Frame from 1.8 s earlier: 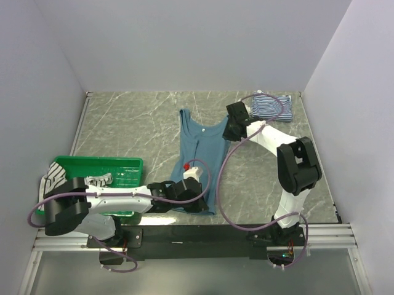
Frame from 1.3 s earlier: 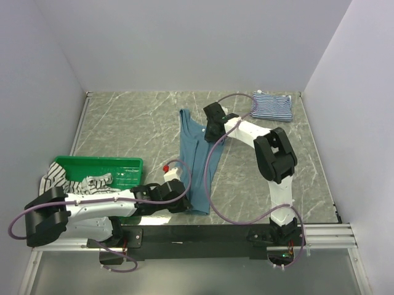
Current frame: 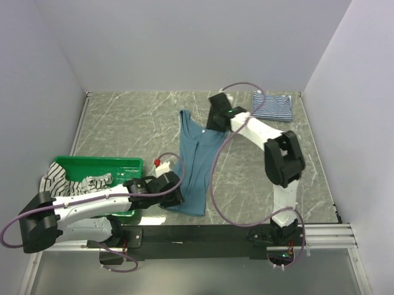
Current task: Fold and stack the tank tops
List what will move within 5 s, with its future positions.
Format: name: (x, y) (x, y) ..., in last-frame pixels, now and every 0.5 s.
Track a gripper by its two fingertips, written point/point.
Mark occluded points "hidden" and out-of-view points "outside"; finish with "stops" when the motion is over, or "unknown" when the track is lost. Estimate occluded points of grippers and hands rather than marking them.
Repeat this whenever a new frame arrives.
blue tank top: (195, 167) (195, 166) (195, 166) (195, 166) (196, 166) (196, 166) (196, 166) (196, 166) (198, 162) stops
robot's left gripper: (179, 201)/(184, 200) (198, 184)/(198, 184) (198, 189)/(198, 189) (194, 196)/(194, 196) (197, 197)/(197, 197) (197, 198)/(197, 198) (197, 198)/(197, 198) (197, 198)/(197, 198) (209, 195)/(209, 195) (217, 177)/(217, 176) (173, 103)/(173, 103)
robot's right gripper: (209, 128)/(216, 129) (232, 124)/(236, 125) (226, 115)/(227, 116) (221, 119)/(221, 119) (222, 103)/(226, 105) (233, 119)/(233, 119) (227, 124)/(227, 124) (223, 122)/(223, 122) (226, 118)/(226, 118) (227, 113)/(231, 115) (222, 94)/(225, 96)

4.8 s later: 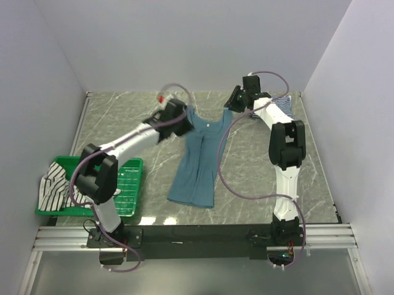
robot's left gripper: (194, 129)/(194, 129) (176, 107)/(176, 107) (185, 109)/(185, 108) (191, 108)/(192, 108) (195, 110)/(196, 109) (196, 113)/(196, 112) (197, 111)/(200, 108) (196, 111)/(200, 107) (193, 102)/(197, 98) (184, 115)/(186, 112) (182, 157)/(185, 155)
robot's right gripper: (225, 106)/(228, 108) (208, 100)/(209, 100) (194, 112)/(194, 112) (195, 111)/(195, 111) (208, 106)/(209, 107) (200, 101)/(203, 104) (202, 113)/(206, 116) (202, 105)/(205, 108) (200, 104)/(204, 108) stops

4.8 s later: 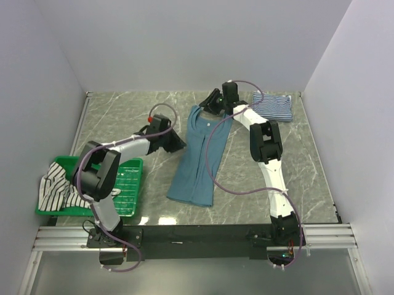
blue tank top: (200, 159) (200, 159) (199, 160) (199, 160) (201, 163) (202, 166) (203, 167) (203, 167) (203, 167) (203, 171) (203, 170)
robot's left gripper: (183, 147)/(185, 145) (182, 163)/(184, 161) (178, 178)/(179, 177) (179, 180)/(180, 179) (183, 185)/(185, 183) (182, 189)/(187, 185) (168, 200)/(177, 196) (171, 208)/(181, 205) (175, 210)/(183, 208) (178, 213)/(178, 213) (176, 213)/(176, 213)
robot's right gripper: (199, 106)/(203, 109) (197, 108)/(197, 109) (201, 107)/(201, 107) (203, 111)/(203, 111) (199, 103)/(204, 110) (210, 99)/(219, 107) (224, 190)/(235, 194) (218, 205)/(228, 208) (216, 211)/(223, 214) (221, 218)/(221, 218) (220, 215)/(220, 215)

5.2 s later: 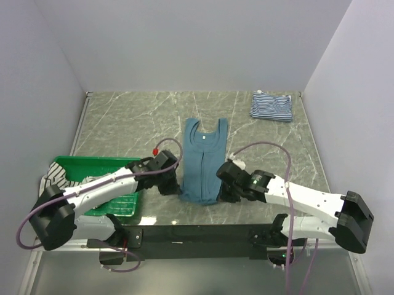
blue tank top: (203, 165) (203, 158) (203, 152) (203, 150) (203, 150) (203, 153) (201, 168) stops
robot's left gripper: (181, 192)/(181, 192) (184, 161)/(184, 161) (190, 141)/(190, 141) (180, 135)/(186, 131) (186, 162)/(187, 161) (190, 174)/(191, 173) (185, 193)/(187, 192) (175, 195)/(185, 190) (173, 202)/(183, 196) (173, 199)/(180, 193) (176, 195)/(180, 192)
robot's right gripper: (218, 199)/(218, 199) (217, 167)/(217, 167) (217, 149)/(218, 149) (216, 138)/(223, 141) (204, 147)/(207, 147) (203, 148)/(208, 149) (204, 161)/(212, 162) (213, 165)/(223, 167) (214, 198)/(222, 202) (215, 198)/(220, 202) (213, 196)/(215, 199)

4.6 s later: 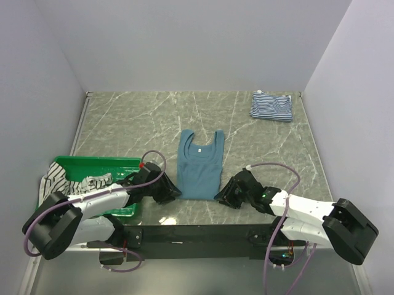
blue tank top: (200, 169) (200, 169) (199, 182) (199, 173) (198, 164) (202, 152) (204, 149) stops
robot's left gripper: (174, 198)/(180, 193) (178, 194)/(179, 193) (175, 206)/(175, 206) (177, 188)/(177, 188) (181, 151)/(181, 151) (191, 127)/(196, 124) (180, 122)/(186, 119) (183, 138)/(186, 138) (185, 148)/(185, 148) (179, 154)/(182, 153) (183, 148)/(187, 146)
robot's right gripper: (215, 198)/(219, 201) (215, 198)/(215, 198) (215, 214)/(215, 214) (213, 195)/(213, 195) (215, 168)/(215, 168) (225, 146)/(231, 151) (221, 151)/(232, 158) (220, 154)/(227, 158) (227, 150)/(229, 151) (224, 145)/(234, 150) (223, 149)/(226, 150)

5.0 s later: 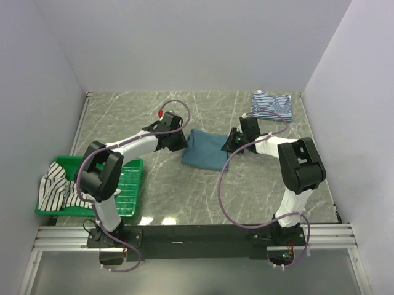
blue tank top: (206, 150) (205, 148) (219, 132) (232, 115) (247, 106) (259, 102) (268, 103) (276, 106) stops
robot's left gripper: (183, 148)/(188, 146) (186, 142)/(189, 141) (186, 135)/(193, 132) (179, 137)/(186, 134) (181, 142)/(188, 140) (182, 144)/(189, 142) (182, 147)/(189, 145) (182, 148)/(189, 146) (175, 145)/(182, 142) (109, 170)/(118, 151) (91, 196)/(94, 176)
robot's right gripper: (222, 149)/(225, 150) (222, 147)/(223, 147) (226, 134)/(227, 134) (243, 106)/(243, 106) (256, 93)/(257, 93) (270, 89)/(271, 89) (289, 98)/(290, 98) (289, 103)/(298, 107) (276, 103)/(287, 109) (213, 136)/(226, 138) (202, 159)/(215, 159)

